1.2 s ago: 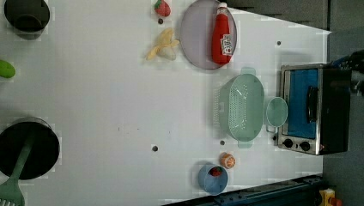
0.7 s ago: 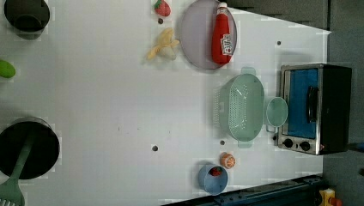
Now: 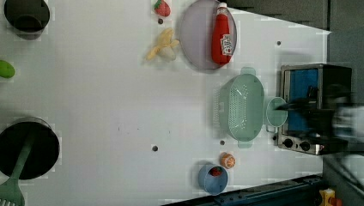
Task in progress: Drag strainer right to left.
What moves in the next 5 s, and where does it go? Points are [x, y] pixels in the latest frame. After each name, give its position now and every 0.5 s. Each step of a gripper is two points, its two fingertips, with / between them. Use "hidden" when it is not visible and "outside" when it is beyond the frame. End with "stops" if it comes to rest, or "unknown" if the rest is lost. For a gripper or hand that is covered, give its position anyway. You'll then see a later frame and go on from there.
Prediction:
green oval strainer: [241, 108] [241, 108] [241, 108] [239, 107] [233, 106] [222, 106] [208, 108] [192, 105] [175, 106] [164, 105] [154, 105]
black robot gripper: [275, 108]/[286, 131] [250, 96]/[255, 120] [237, 96]/[239, 120] [229, 100]/[229, 123] [223, 99]/[222, 123] [210, 99]/[210, 124] [195, 100]/[195, 126] [177, 94]/[177, 123] [155, 96]/[157, 125] [141, 95]/[143, 126] [130, 96]/[132, 126]

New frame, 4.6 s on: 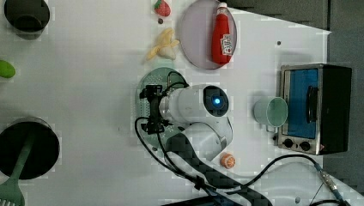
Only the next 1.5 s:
green oval strainer: [163, 105] [153, 105] [147, 107] [144, 109]
black robot gripper: [140, 95]/[142, 126] [129, 96]/[131, 127] [126, 101]/[131, 131] [125, 104]/[131, 134]

